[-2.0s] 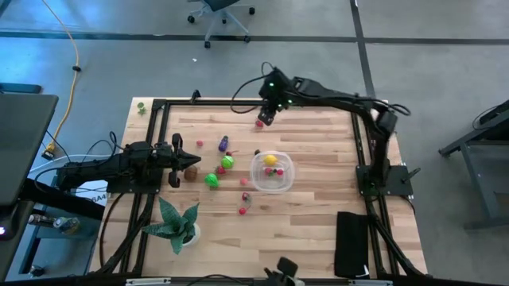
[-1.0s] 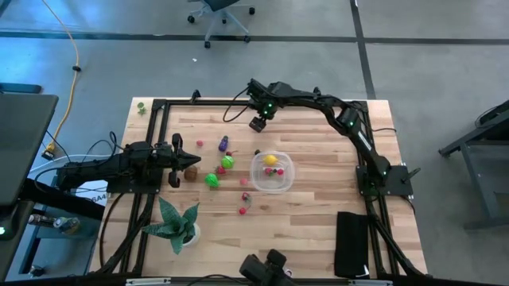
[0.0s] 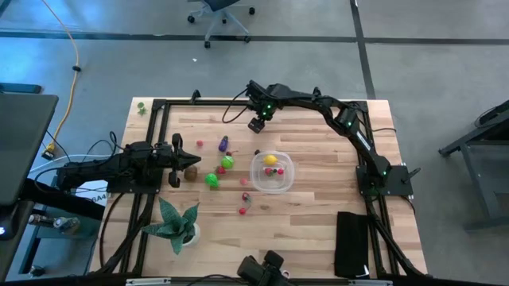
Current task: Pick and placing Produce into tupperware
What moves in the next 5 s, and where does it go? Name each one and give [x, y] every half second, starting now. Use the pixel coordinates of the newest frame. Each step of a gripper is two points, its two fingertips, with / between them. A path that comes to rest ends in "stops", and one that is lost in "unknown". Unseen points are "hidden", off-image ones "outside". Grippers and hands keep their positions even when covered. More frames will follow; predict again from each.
robot's right gripper: [255, 128]/[261, 121] [256, 128]/[261, 122] [256, 129]/[259, 125] [256, 129]/[259, 125] [261, 131]/[264, 126] [273, 168]/[275, 162] [281, 181]/[282, 175] [279, 182]/[281, 174] [280, 175]/[281, 166] [280, 180]/[283, 168] [260, 210]/[260, 198]

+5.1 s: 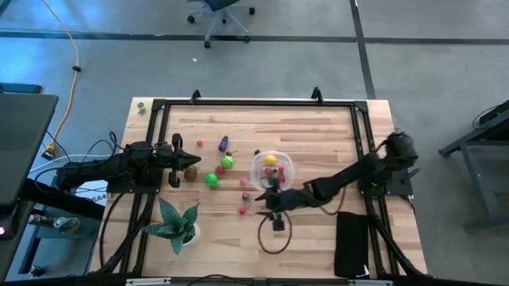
round red berry: [243, 211] [243, 211] [243, 211] [243, 211] [243, 211] [243, 211] [244, 206] [246, 197] hidden hidden hidden
robot's right gripper: [256, 213]/[255, 202] [242, 219]/[240, 209] [243, 218]/[241, 207] [243, 216]/[241, 207] [242, 216]/[241, 209] [242, 215]/[241, 210] [239, 211]/[238, 206] [260, 183]/[260, 178] [264, 180]/[263, 175] stops

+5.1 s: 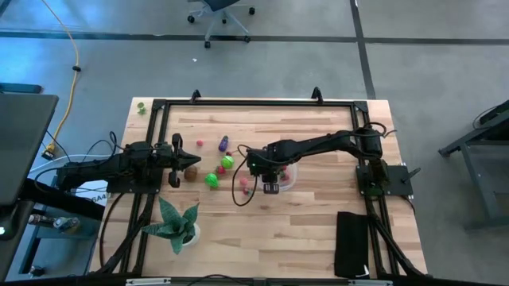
robot's right gripper: [265, 180]/[265, 175] [265, 181]/[265, 173] [261, 158]/[262, 150] [255, 139]/[255, 132] [256, 150]/[256, 143] [258, 154]/[258, 148] [256, 158]/[255, 151] stops

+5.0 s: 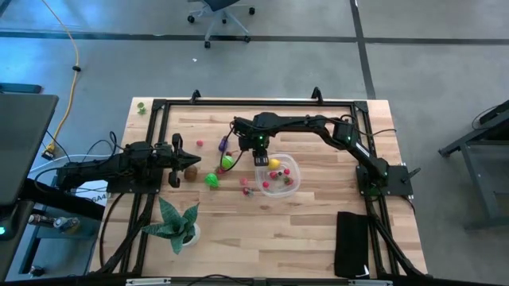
robot's right gripper: [257, 156]/[257, 152] [256, 149]/[256, 145] [265, 154]/[266, 149] [277, 167]/[278, 163] [282, 171]/[283, 166] [282, 172]/[283, 165] [283, 170]/[284, 162] [297, 162]/[297, 158] [317, 159]/[317, 157] stops

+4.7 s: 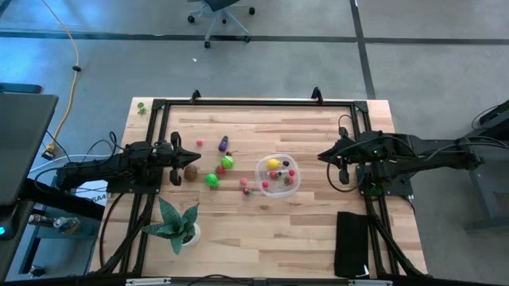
robot's left gripper: [201, 155]/[201, 156] [187, 139]/[187, 139] [188, 136]/[188, 139] [203, 134]/[204, 144] [198, 138]/[199, 146] [199, 140]/[200, 148] [200, 141]/[200, 147] [202, 145]/[202, 147] [230, 139]/[229, 143] [265, 160]/[263, 163] [266, 169]/[264, 172]

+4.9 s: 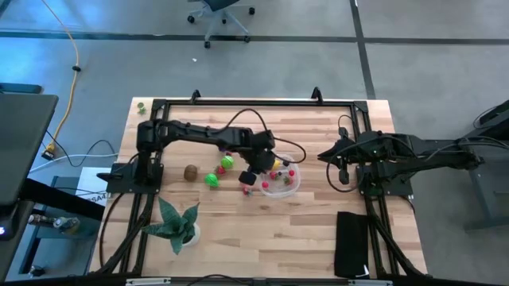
robot's left gripper: [267, 169]/[265, 172] [265, 171]/[264, 174] [267, 169]/[264, 175] [258, 155]/[257, 161] [227, 133]/[229, 138] [221, 138]/[224, 142] [220, 142]/[223, 145] [219, 138]/[227, 146] [217, 139]/[228, 149] [219, 141]/[228, 148] [220, 145]/[226, 149]

